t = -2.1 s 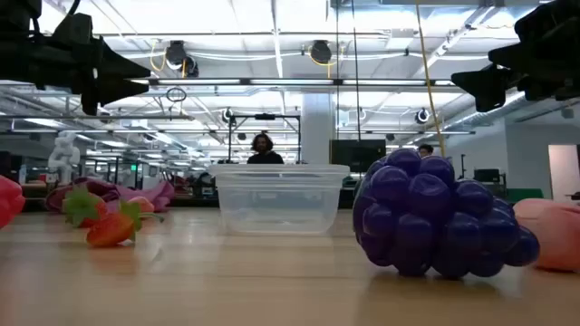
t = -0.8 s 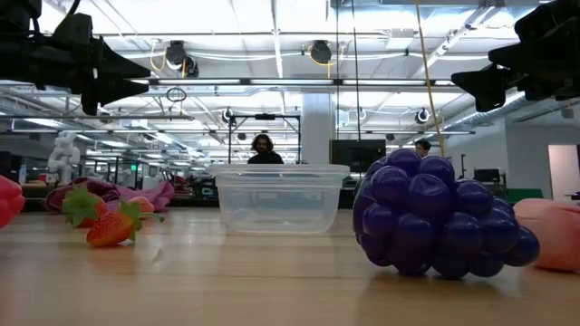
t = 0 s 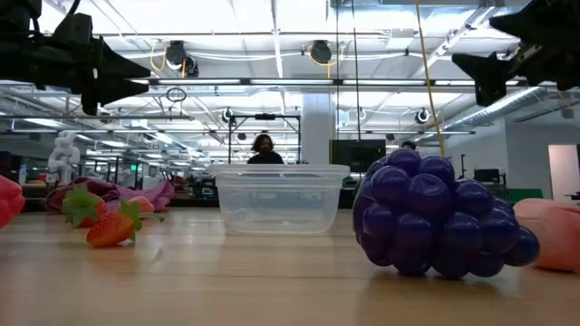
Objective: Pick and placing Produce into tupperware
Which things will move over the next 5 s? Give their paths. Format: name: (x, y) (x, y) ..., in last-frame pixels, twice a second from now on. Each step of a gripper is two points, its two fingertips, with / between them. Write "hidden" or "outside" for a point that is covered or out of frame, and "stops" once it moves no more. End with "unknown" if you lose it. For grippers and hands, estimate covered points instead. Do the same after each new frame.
robot's left gripper: (150, 88)/(152, 73) (150, 88)/(152, 75) (147, 51)/(146, 35) (123, 19)/(121, 1) (116, 58)/(119, 47) stops
robot's right gripper: (485, 43)/(452, 75) outside/(458, 28) outside outside (348, 9)/(357, 10) (378, 55)/(386, 61) (380, 66)/(393, 74) (401, 113)/(411, 120) (370, 115)/(380, 124) (359, 111)/(368, 121) (354, 112)/(376, 126)

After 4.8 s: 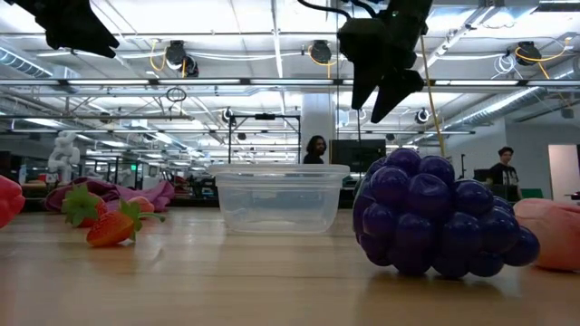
robot's right gripper: (354, 111)/(373, 124) (366, 120)/(391, 132) (384, 143)/(411, 152) (389, 170)/(417, 184) (376, 167)/(403, 182) (375, 171)/(401, 185) (381, 199)/(408, 209) (382, 202)/(409, 212) (386, 204)/(410, 212) (385, 203)/(409, 212) (382, 200)/(406, 211)

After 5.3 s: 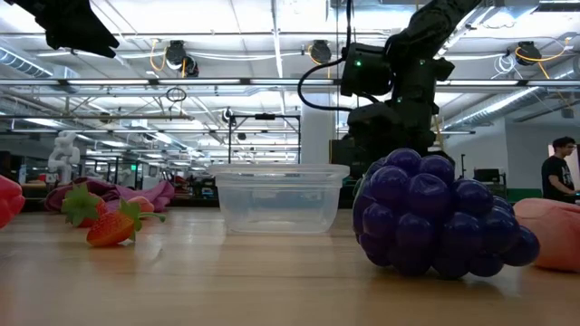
purple striped onion: hidden hidden (304, 43) (285, 5) (285, 73) (293, 138) (293, 150) (289, 155) (285, 167) (281, 181) (278, 186)
robot's right gripper: (382, 199)/(406, 210) (349, 131)/(367, 154) (293, 18)/(299, 63) outside/(281, 2) (277, 77)/(292, 104) (286, 139)/(302, 156) (287, 146)/(302, 163) (278, 161)/(295, 176) (280, 176)/(296, 188) (271, 180)/(287, 192) (269, 182)/(284, 193)

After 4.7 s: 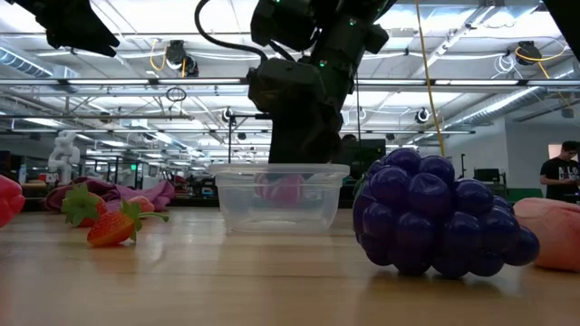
purple striped onion: (279, 186) (277, 186) (277, 186) (279, 189) (283, 198) stops
robot's left gripper: (118, 56)/(121, 47) (118, 56)/(121, 47) (118, 57)/(121, 48) (117, 58)/(120, 49) (117, 58)/(120, 49) (117, 58)/(120, 49) (123, 73)/(124, 62) (144, 126)/(134, 116) (142, 180)/(130, 177) (152, 192)/(139, 192) (151, 196)/(139, 198)
robot's right gripper: (271, 182)/(287, 194) (269, 182)/(284, 193) (270, 181)/(284, 193) (268, 181)/(285, 194) (267, 187)/(283, 200) (262, 172)/(277, 187) (268, 133)/(278, 145) (291, 121)/(303, 124) (292, 80)/(306, 89) stops

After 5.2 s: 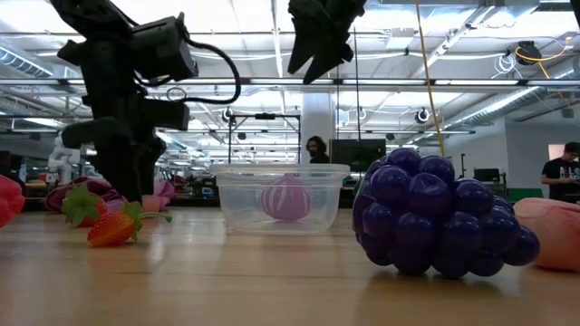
small pink peach: (146, 208) (148, 208) (148, 208) (149, 208) (157, 189) (181, 144) (216, 101) (253, 100) (264, 139) (268, 163) (269, 179)
robot's left gripper: (150, 206)/(139, 210) (157, 213)/(146, 217) (157, 213)/(146, 217) (156, 213)/(149, 216) (164, 200)/(158, 202) (184, 155)/(178, 155) (228, 94)/(223, 90) (260, 122)/(254, 118) (271, 148)/(267, 147) (275, 169)/(273, 168) (276, 187)/(273, 187)
robot's right gripper: (290, 75)/(305, 84) (288, 73)/(303, 83) (287, 72)/(302, 82) (287, 72)/(302, 82) (291, 77)/(305, 85) (318, 102)/(333, 103) (336, 113)/(353, 113) (341, 115)/(358, 115) (353, 120)/(371, 119) stops

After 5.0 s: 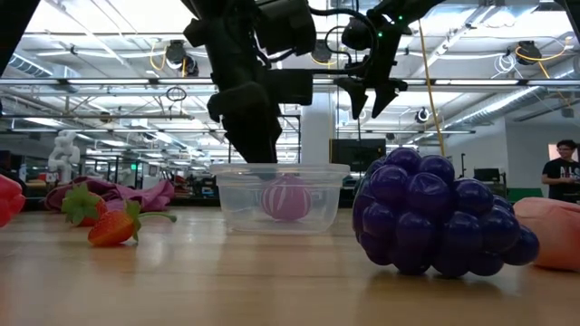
small pink peach: (269, 179) (268, 182) (268, 193) (268, 201) (265, 207) stops
robot's left gripper: (276, 187)/(273, 187) (275, 187)/(272, 188) (274, 196)/(271, 198) (272, 196)/(270, 197) (274, 195)/(269, 198) (276, 148)/(269, 147) (206, 103)/(197, 93) (137, 134)/(133, 134) (118, 163)/(141, 159) (98, 199)/(131, 194) (91, 203)/(124, 199)
robot's right gripper: (355, 120)/(373, 119) (355, 120)/(372, 119) (355, 120)/(373, 119) (355, 120)/(372, 119) (355, 120)/(372, 119) (355, 120)/(372, 119) (356, 120)/(373, 119) (371, 126)/(388, 124) (370, 126)/(388, 124) (366, 125)/(383, 123) (366, 125)/(383, 123)

